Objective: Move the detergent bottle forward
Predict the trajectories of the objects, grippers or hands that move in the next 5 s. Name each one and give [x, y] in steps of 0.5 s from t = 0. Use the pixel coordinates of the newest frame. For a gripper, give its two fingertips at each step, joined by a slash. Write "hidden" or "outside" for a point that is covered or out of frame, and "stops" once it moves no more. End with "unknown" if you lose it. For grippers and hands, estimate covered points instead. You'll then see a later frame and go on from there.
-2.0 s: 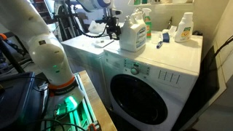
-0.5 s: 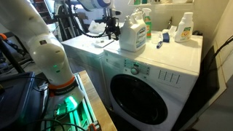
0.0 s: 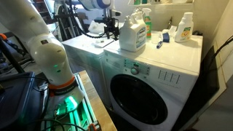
gripper: [116, 41]/[109, 39] [116, 41]/[109, 39] [116, 41]/[109, 39] [116, 41]/[109, 39] [116, 41]/[109, 39] [116, 41]/[109, 39] [116, 39]/[108, 37] [121, 18]/[111, 17] outside/[121, 1] [136, 6]/[127, 7] [136, 10]/[127, 10]

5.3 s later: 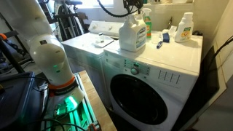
large white UltraClean detergent bottle: [133, 34] [133, 34] [136, 34] [139, 34] [143, 34] [149, 35] [153, 35] [155, 36] [163, 37] [172, 38] [176, 39]
gripper: [139, 14]/[130, 14] [141, 16]/[135, 16] [138, 16]/[135, 16] [144, 16]/[141, 16] [149, 16]/[147, 16] [155, 17]/[153, 16] [161, 17]/[160, 17] [162, 17]/[161, 17] [172, 18]/[172, 17] [184, 18]/[185, 18] [189, 18]/[190, 18]

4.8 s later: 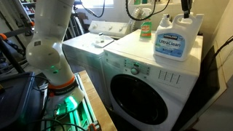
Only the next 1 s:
gripper: [187, 18]/[188, 18] [191, 20]/[192, 19] outside

